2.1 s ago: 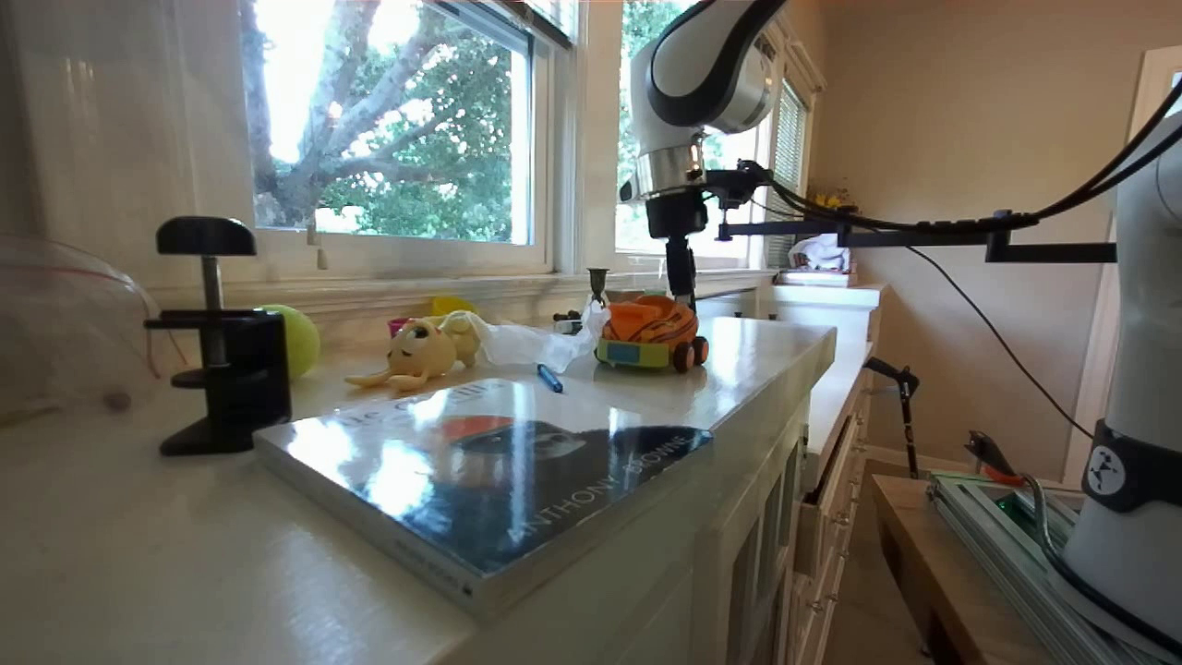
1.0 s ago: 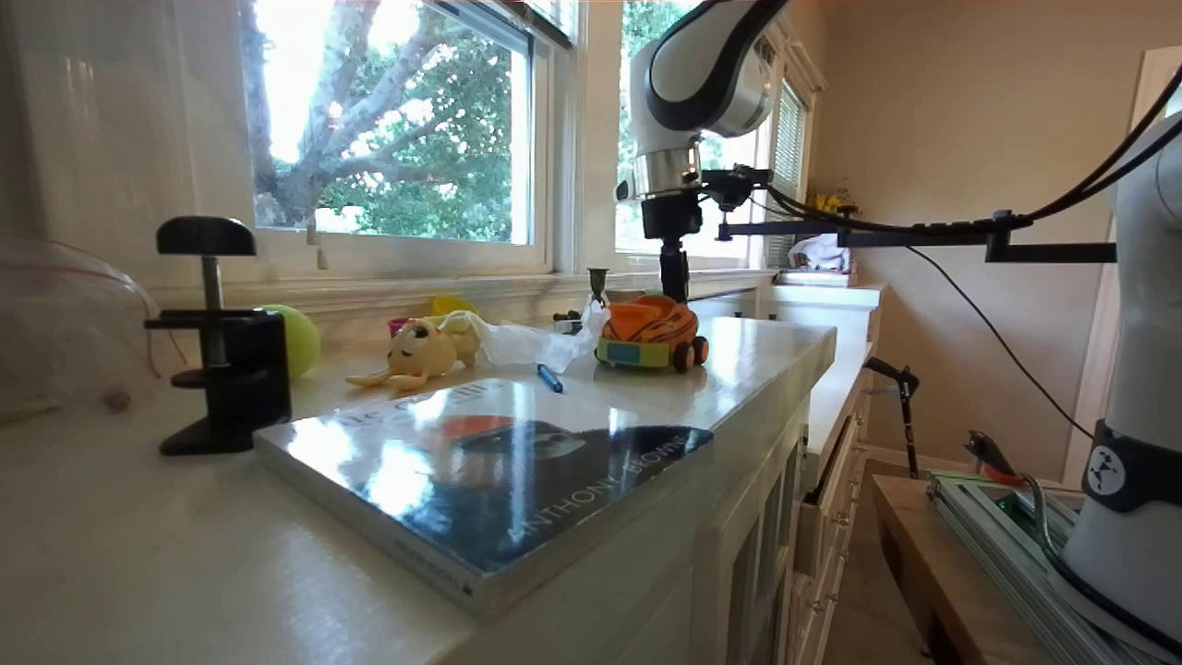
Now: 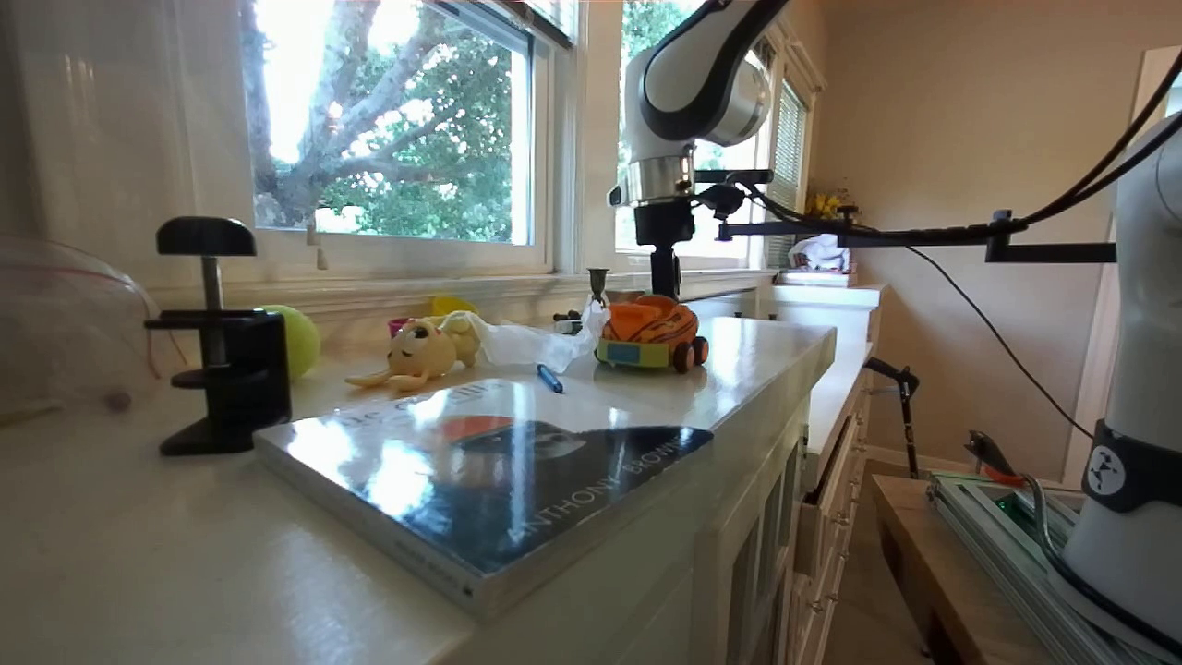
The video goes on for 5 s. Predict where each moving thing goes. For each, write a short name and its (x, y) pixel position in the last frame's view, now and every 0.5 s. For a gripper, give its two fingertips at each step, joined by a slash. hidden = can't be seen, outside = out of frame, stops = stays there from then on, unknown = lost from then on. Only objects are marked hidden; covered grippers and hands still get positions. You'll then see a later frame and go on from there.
gripper: (672, 320)/(669, 332) (666, 324)/(663, 334) (665, 333)/(663, 339) (663, 335)/(662, 338) (664, 328)/(661, 336) (670, 326)/(667, 335) (676, 333)/(674, 340) (674, 335)/(673, 338) (674, 335)/(673, 337) (666, 324)/(666, 326) (644, 297)/(643, 299)

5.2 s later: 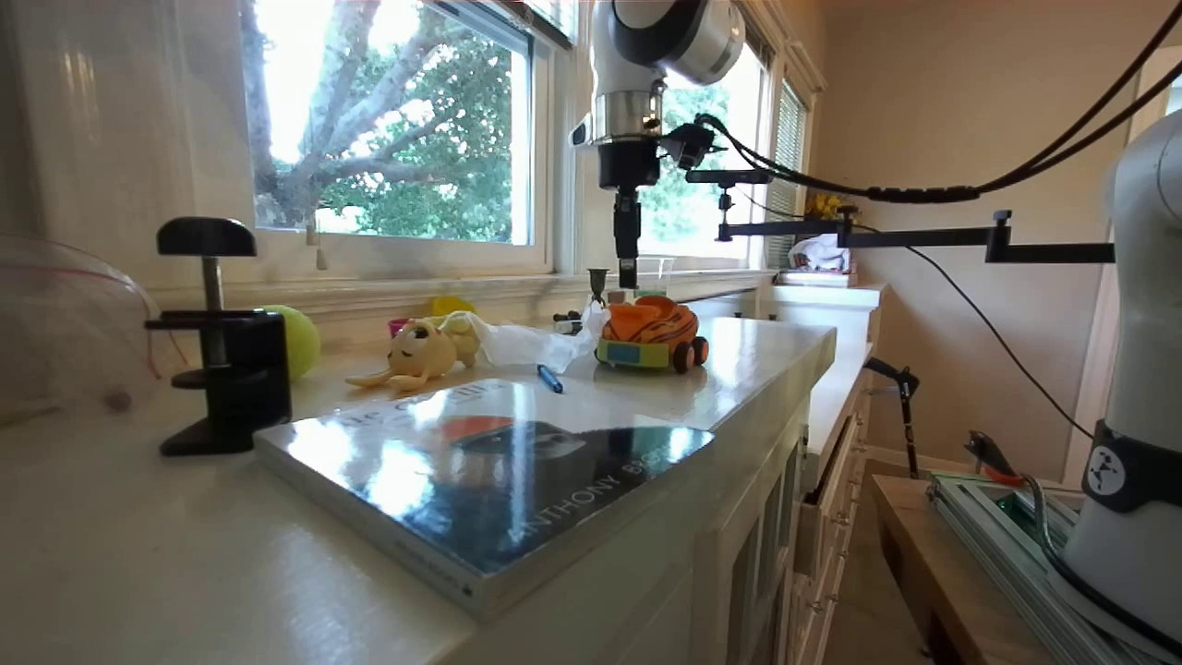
gripper: (629, 285)/(628, 287) (598, 274)/(598, 276) (561, 274)/(561, 276) (524, 282)/(524, 284) (504, 288)/(504, 291) (486, 296)/(486, 299) (473, 296)/(472, 299) (463, 302)/(462, 305) (462, 302)/(462, 310) (470, 273)/(462, 280) (553, 219)/(536, 220)

